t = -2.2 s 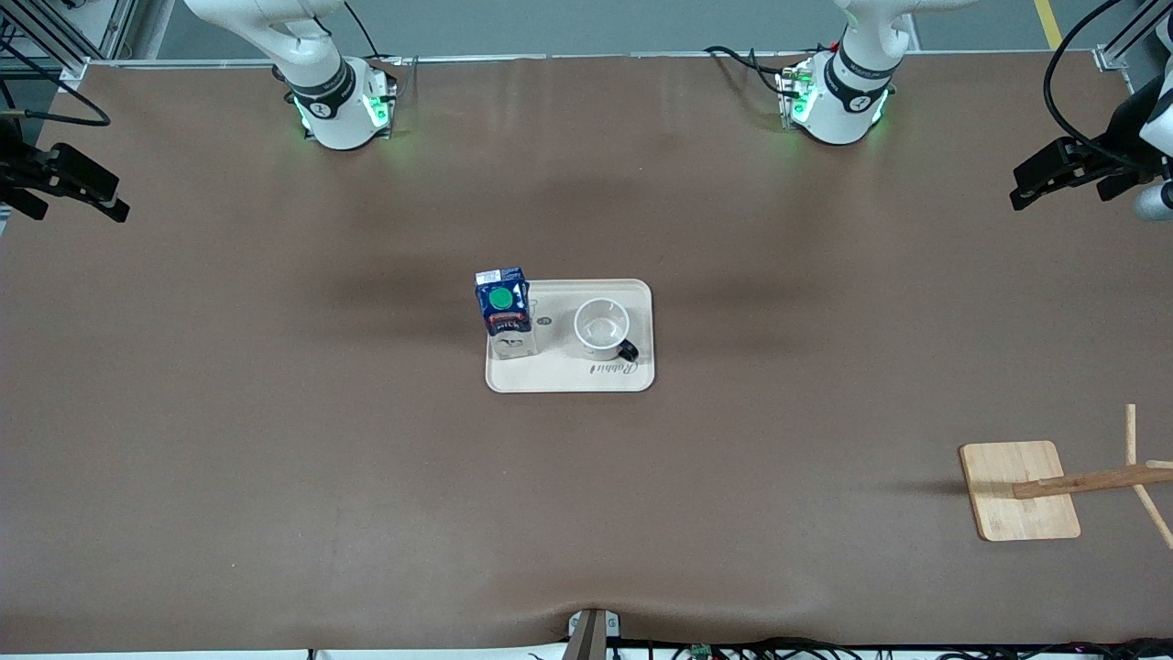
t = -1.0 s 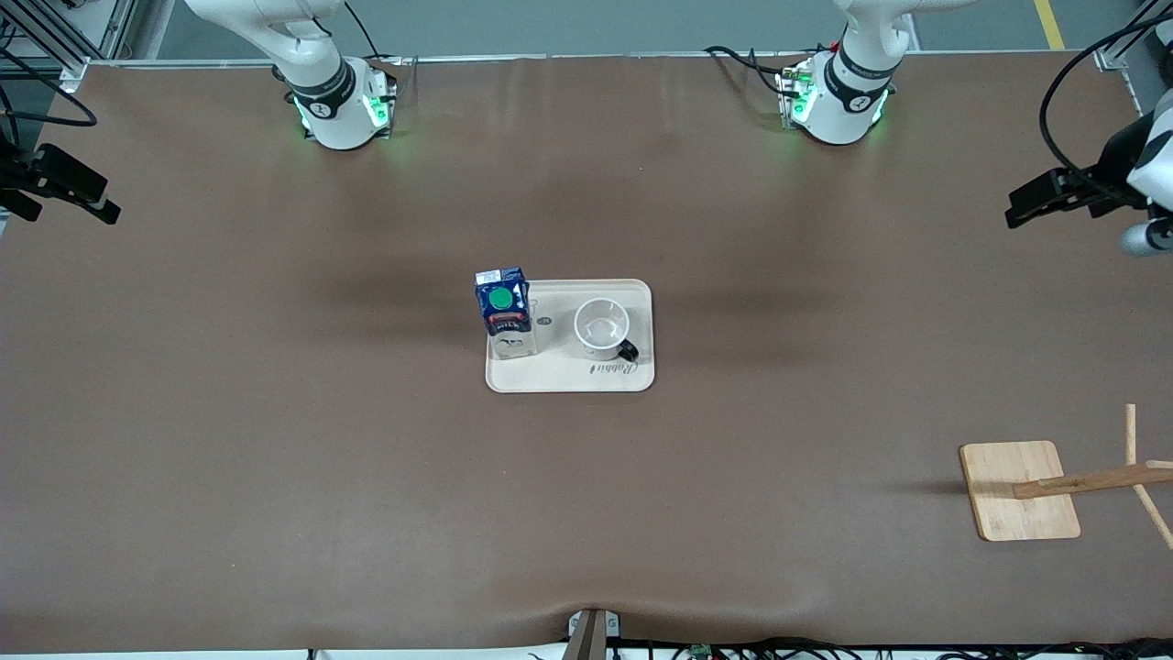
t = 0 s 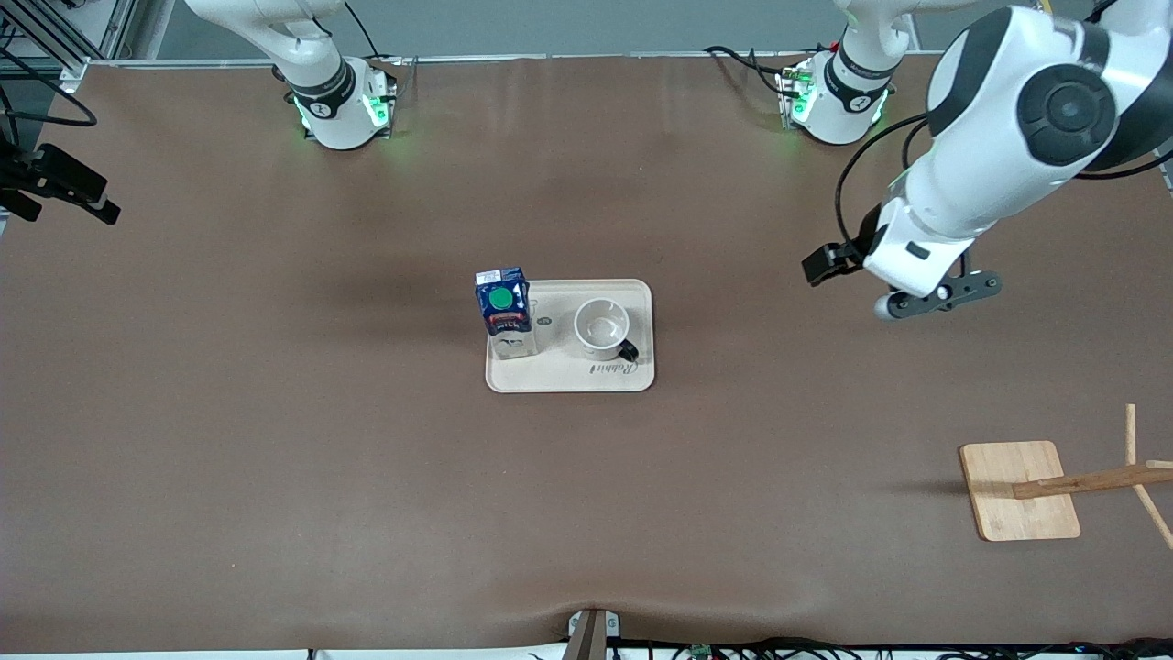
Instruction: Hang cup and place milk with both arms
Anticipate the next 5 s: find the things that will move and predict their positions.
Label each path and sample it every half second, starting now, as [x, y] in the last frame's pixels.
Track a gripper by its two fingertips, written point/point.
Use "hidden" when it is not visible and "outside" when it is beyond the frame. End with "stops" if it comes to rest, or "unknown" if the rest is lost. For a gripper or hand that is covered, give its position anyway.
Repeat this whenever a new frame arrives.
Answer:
white smiley mug: [603, 328] [603, 328] [603, 328] [603, 328] [603, 328] [605, 337] [608, 346] [670, 345] [794, 341] [944, 337] [1059, 355]
robot's left gripper: [815, 278]/[877, 264] [740, 294]/[795, 277] [663, 299]/[696, 281] [622, 307]/[646, 289] [610, 317]/[632, 300] [614, 312]/[623, 305] [623, 326]/[626, 324] [688, 321]/[692, 319] [829, 322]/[833, 321] [980, 320]/[985, 320] [1103, 343]/[1109, 343]
robot's right gripper: [40, 214]/[114, 217] [38, 217]/[111, 220] [38, 217]/[112, 220] [43, 223]/[116, 226] [66, 250]/[137, 253] [110, 294]/[175, 298] [131, 314]/[194, 318] [209, 306]/[267, 309] [334, 302]/[394, 292] [435, 310]/[490, 291] [467, 308]/[520, 290]

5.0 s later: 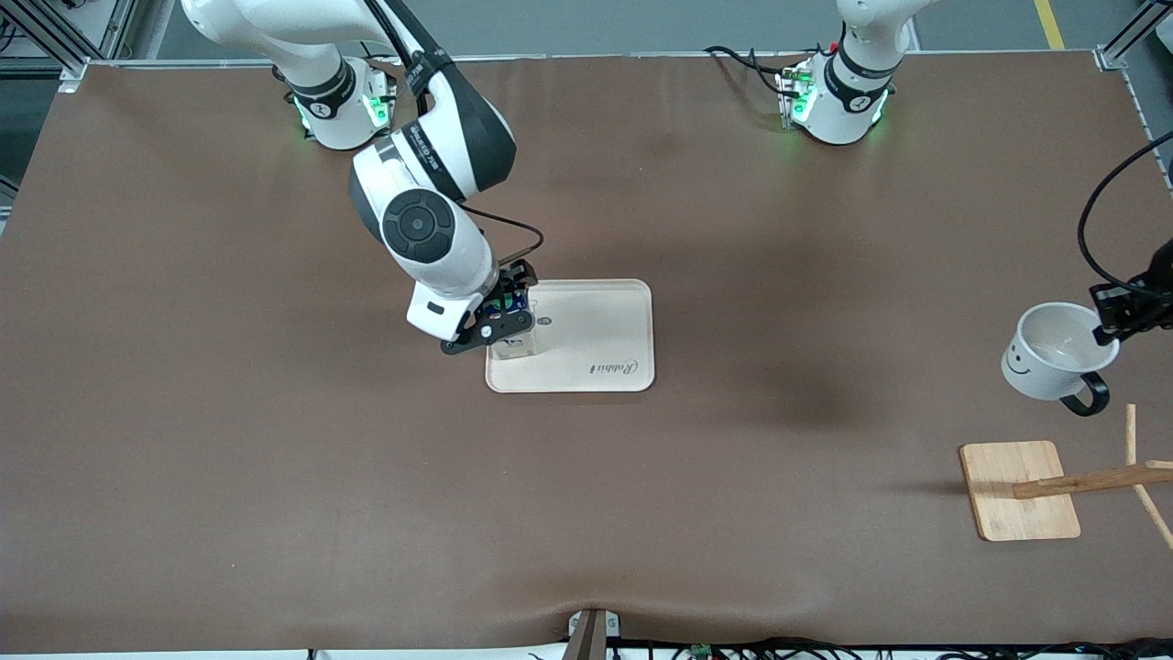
white smiley mug: [1058, 354] [1082, 377] [1105, 400] [1114, 421] [1111, 427] [1114, 434] [1117, 450] [1114, 479] [1114, 475] stops
blue and white milk carton: [506, 312] [506, 312] [507, 313] [498, 321] [403, 322] [283, 322] [219, 333] stops
robot's left gripper: [1100, 341]/[1106, 341] [1127, 374]/[1132, 375] [1161, 392]/[1166, 393] [1162, 412]/[1167, 413] [1159, 418]/[1163, 419] [1161, 423]/[1165, 424] [1158, 430]/[1168, 432] [1160, 434]/outside [1137, 416]/outside [1067, 367]/[1135, 362] [1000, 313]/[1068, 299]
robot's right gripper: [467, 308]/[519, 290] [473, 303]/[525, 286] [478, 303]/[524, 287] [486, 305]/[525, 296] [372, 307]/[411, 304] [217, 309]/[256, 313] [160, 324]/[194, 327] [168, 326]/[200, 328] [139, 327]/[192, 324] [30, 356]/[101, 341] outside/[80, 317]

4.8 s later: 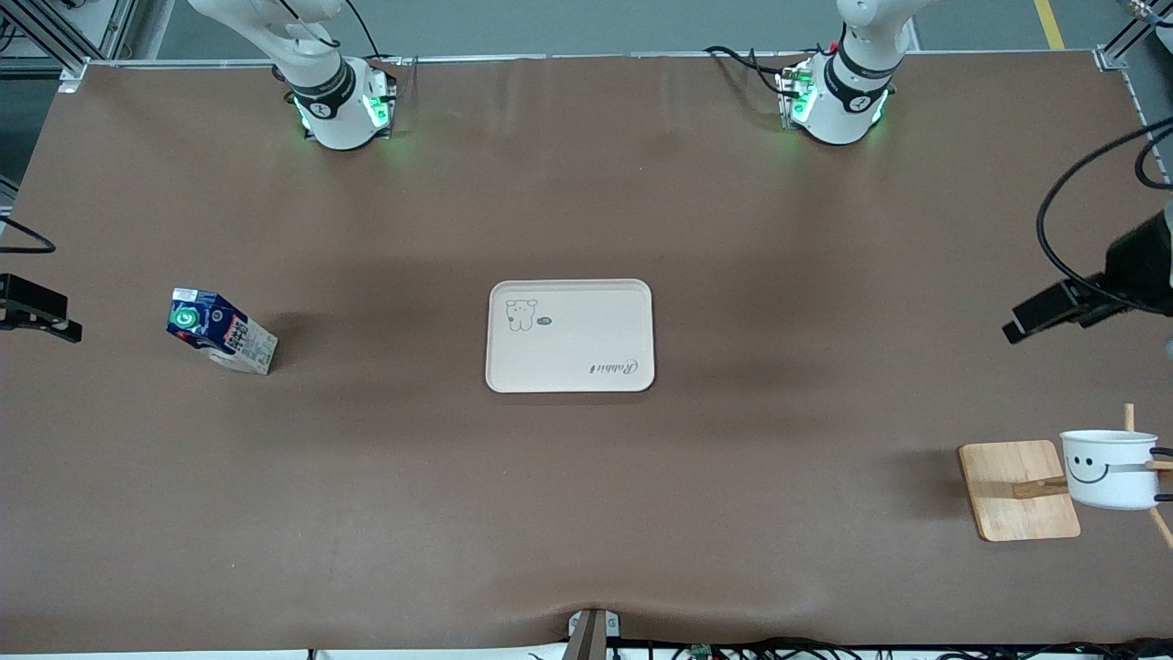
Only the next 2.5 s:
robot's left gripper: [1012, 337]/[1077, 323] [1001, 289]/[1072, 275] [1013, 261]/[1088, 247] [1022, 219]/[1102, 205] [1015, 210]/[1095, 200] [1010, 209]/[1088, 200]
robot's right gripper: outside/[75, 336] [10, 237]/[92, 210] [40, 200]/[118, 187] outside/[82, 185] outside/[71, 184] outside/[68, 183]

